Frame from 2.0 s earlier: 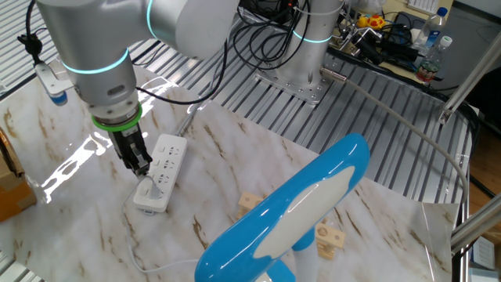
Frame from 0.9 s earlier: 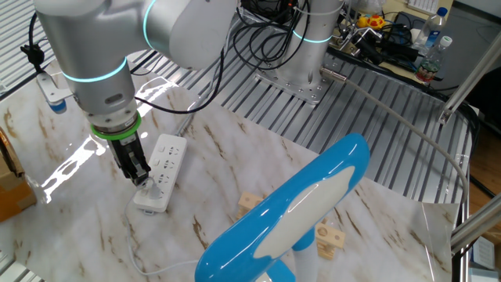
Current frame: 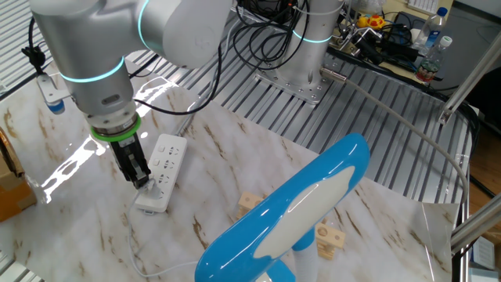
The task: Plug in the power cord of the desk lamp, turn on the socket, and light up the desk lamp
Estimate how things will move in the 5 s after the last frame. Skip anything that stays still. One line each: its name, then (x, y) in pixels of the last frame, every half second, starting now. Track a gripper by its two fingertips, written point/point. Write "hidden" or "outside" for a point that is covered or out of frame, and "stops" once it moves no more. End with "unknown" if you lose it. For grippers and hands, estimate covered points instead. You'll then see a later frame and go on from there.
gripper: (144, 190)/(141, 184) (144, 190)/(140, 185) (144, 191)/(140, 185) (146, 194)/(138, 184) (146, 191)/(138, 180) (145, 192)/(136, 182) (146, 193)/(134, 179) (145, 192)/(131, 176) (143, 189)/(133, 179) stops

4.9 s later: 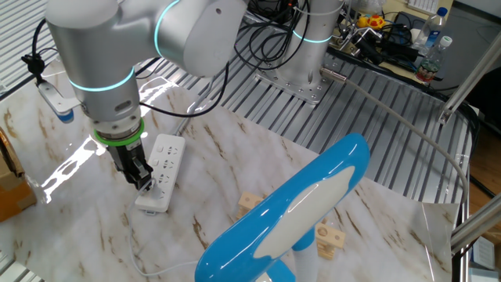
gripper: (143, 190)/(134, 180) (144, 191)/(135, 180) (144, 191)/(135, 180) (147, 192)/(134, 176) (145, 187)/(130, 171) (129, 186)/(114, 169) (127, 180)/(116, 167) (126, 180)/(115, 171) (130, 175)/(115, 169) (132, 174)/(124, 172) (135, 174)/(135, 174)

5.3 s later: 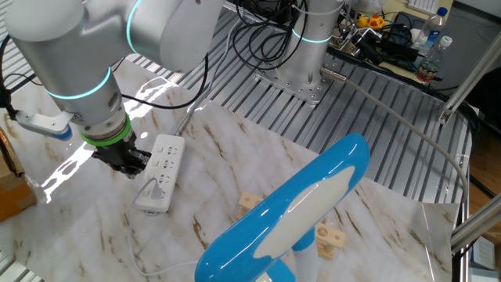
gripper: (134, 175)/(133, 175) (138, 177)/(129, 175) (143, 182)/(122, 176) (143, 182)/(122, 176) (143, 182)/(122, 176) (143, 182)/(122, 176) (147, 178)/(124, 172) (148, 171)/(133, 166) (149, 171)/(133, 167) (146, 179)/(131, 175) (146, 182)/(131, 177)

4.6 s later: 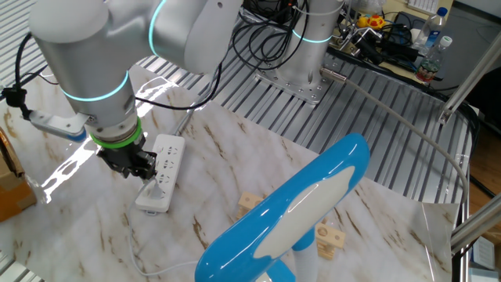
gripper: (146, 179)/(131, 174) (146, 182)/(130, 178) (146, 184)/(131, 179) (144, 184)/(136, 182) (144, 185)/(136, 183) (144, 185)/(136, 183) (147, 188)/(132, 184) stops

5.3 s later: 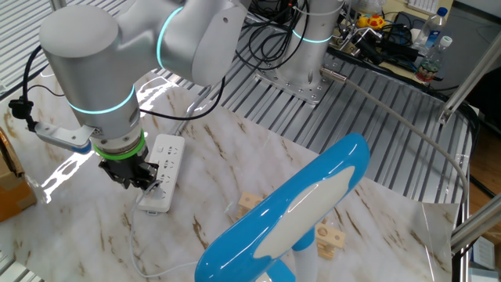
gripper: (147, 190)/(132, 185) (148, 190)/(133, 185) (149, 187)/(133, 182) (147, 179)/(131, 174) (141, 174)/(134, 171) (146, 166)/(142, 165) (150, 162)/(150, 162) (149, 163)/(149, 163) (148, 163)/(148, 163) (149, 161)/(149, 161) (163, 163)/(163, 163)

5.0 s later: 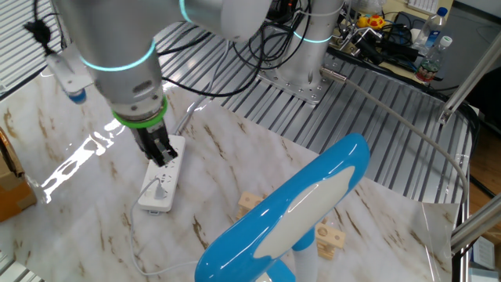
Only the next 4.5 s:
gripper: (163, 163)/(163, 163) (182, 185)/(182, 185) (187, 197)/(187, 197) (187, 195)/(187, 195) (190, 200)/(190, 200) (206, 215)/(206, 215) (207, 225)/(207, 225) (207, 224)/(207, 224) (212, 226)/(212, 226) (231, 234)/(231, 234)

